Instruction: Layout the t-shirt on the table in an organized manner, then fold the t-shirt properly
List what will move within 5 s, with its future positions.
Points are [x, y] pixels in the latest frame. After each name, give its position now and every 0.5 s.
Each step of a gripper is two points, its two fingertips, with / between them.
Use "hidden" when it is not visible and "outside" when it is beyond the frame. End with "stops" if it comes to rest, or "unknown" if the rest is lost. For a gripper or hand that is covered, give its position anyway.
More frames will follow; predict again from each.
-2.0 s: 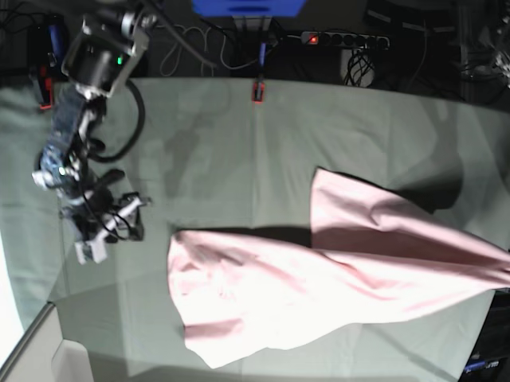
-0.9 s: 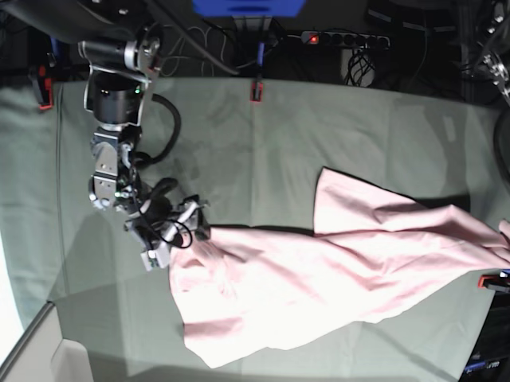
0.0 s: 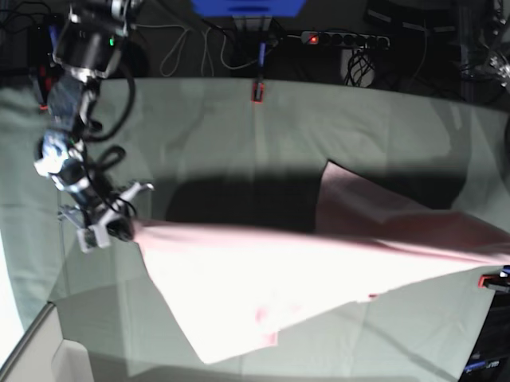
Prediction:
pink t-shirt: [308, 263] [308, 251] [297, 236] [289, 223] [289, 222] [289, 222] [290, 221] [292, 231] [295, 265] [298, 300] [288, 306]
robot's right gripper: [129, 235]/[128, 236] [94, 232]/[92, 233] [93, 155]/[92, 156] [165, 229]/[145, 236] [225, 242]/[205, 249] [231, 235]/[212, 239] [237, 219]/[233, 221] [198, 261]/[195, 262] [122, 299]/[119, 300] [59, 370]/[56, 370] outside

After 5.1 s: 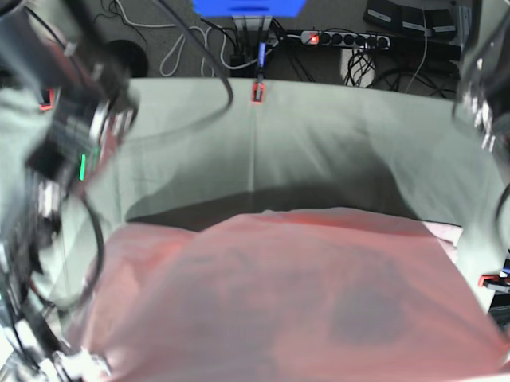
pink t-shirt: [285, 306] [285, 310] [281, 292] [281, 292] [285, 291] [290, 289] [295, 287] [296, 286] [296, 286] [289, 289] [264, 289]
robot's left gripper: outside outside [492, 342]/[459, 365] [473, 224]/[445, 245] [453, 226]/[422, 243] [435, 236]/[434, 237] [479, 225]/[479, 226] [483, 232]/[482, 232] [480, 233]/[480, 233] [478, 235]/[478, 235] [453, 243]/[452, 243]
robot's right gripper: outside outside outside/[95, 379] [109, 282]/[83, 275] [125, 235]/[99, 229] [126, 235]/[100, 229] [167, 254]/[141, 249] [191, 245]/[167, 239] [194, 230]/[168, 228] [161, 230]/[160, 230] [91, 258]/[89, 258]

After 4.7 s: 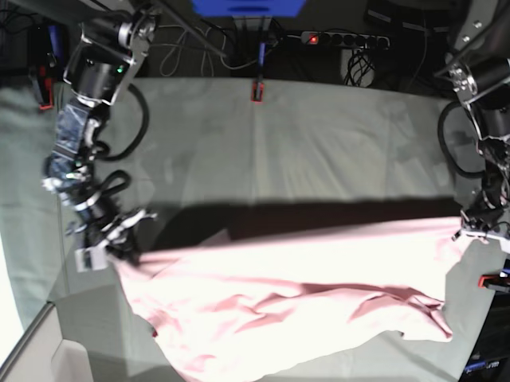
pink t-shirt: [284, 291] [251, 287] [259, 294] [267, 334] [242, 338] [280, 291] [309, 257] [309, 257] [309, 257] [309, 257] [308, 261]
robot's left gripper: [470, 230]/[469, 230] [470, 251]/[470, 251] outside outside outside outside outside outside outside/[508, 171] [508, 164]/[508, 164] outside/[508, 169]
robot's right gripper: [132, 256]/[131, 256] [75, 241]/[74, 241] [65, 245]/[64, 245] [46, 310]/[45, 310] [58, 279]/[57, 279] [68, 198]/[67, 198] [102, 152]/[101, 152] [226, 126]/[208, 139] [287, 123]/[261, 141] [302, 120]/[279, 138] [297, 160]/[296, 160]

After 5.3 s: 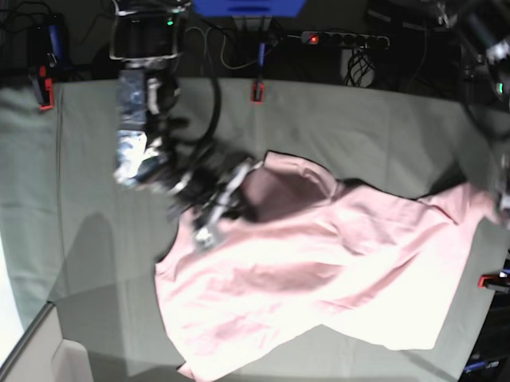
pink t-shirt: [308, 265] [280, 305] [235, 357] [222, 343] [242, 298] [254, 246] [236, 232] [231, 225] [231, 220] stops
robot's left gripper: [501, 219]/[501, 219] outside outside outside [481, 263]/[481, 264] [463, 181]/[463, 181] [449, 160]/[449, 160] [445, 149]/[445, 149] [421, 128]/[421, 128] [420, 117]/[414, 123] [450, 112]/[434, 131]
robot's right gripper: [250, 214]/[249, 214] [95, 356]/[94, 357] outside [47, 380]/[46, 380] [90, 238]/[89, 239] [93, 187]/[92, 187] [44, 153]/[43, 154] [44, 134]/[43, 134] [52, 154]/[51, 154] [54, 147]/[53, 147] [54, 149]/[32, 152]

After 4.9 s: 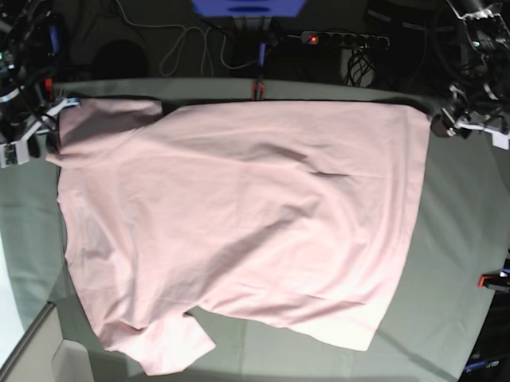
pink t-shirt: [231, 218] [231, 218] [231, 218] [231, 218] [231, 218] [232, 218] [234, 217] [242, 220] stops
robot's left gripper: [448, 116]/[436, 131] [493, 175]/[473, 200] [407, 280]/[374, 298] [417, 251]/[386, 269] [409, 245]/[401, 248] [404, 253]/[404, 253] [432, 234]/[431, 235] [446, 228]/[445, 229] [453, 241]/[430, 258] [468, 148]/[448, 167] [440, 133]/[425, 144]
robot's right gripper: [55, 148]/[37, 151] [18, 143]/outside [1, 145]/outside [2, 139]/outside [2, 138]/outside [3, 130]/outside [3, 127]/outside [7, 125]/outside [7, 125]/outside [11, 136]/outside [33, 142]/[9, 138]

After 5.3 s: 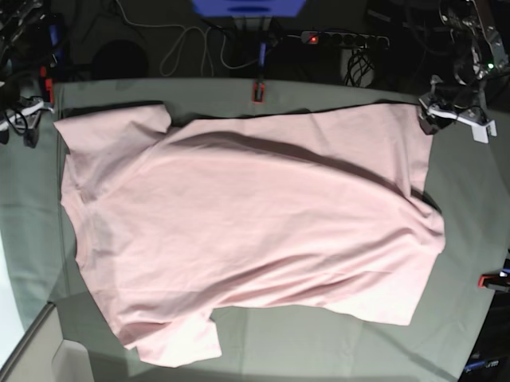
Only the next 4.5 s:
pink t-shirt: [242, 220] [244, 218] [246, 215] [247, 214] [247, 214] [247, 214] [247, 214] [246, 214] [244, 209] [243, 203]
robot's left gripper: [439, 114]/[424, 124] [433, 112]/[433, 112] [474, 122]/[474, 123] [471, 123]/[471, 124] [471, 123]/[471, 123] [472, 123]/[471, 123] [470, 124]/[469, 124] [469, 123]/[469, 123] [493, 135]/[493, 136] [493, 135]/[492, 136]
robot's right gripper: [32, 141]/[8, 137] [49, 136]/[25, 133] [72, 125]/[50, 123] [63, 136]/[41, 134] [74, 143]/[48, 142] [81, 144]/[56, 144] [97, 124]/[71, 125] [75, 127]/[74, 127] [56, 118]/[54, 118] [61, 79]/[59, 78]

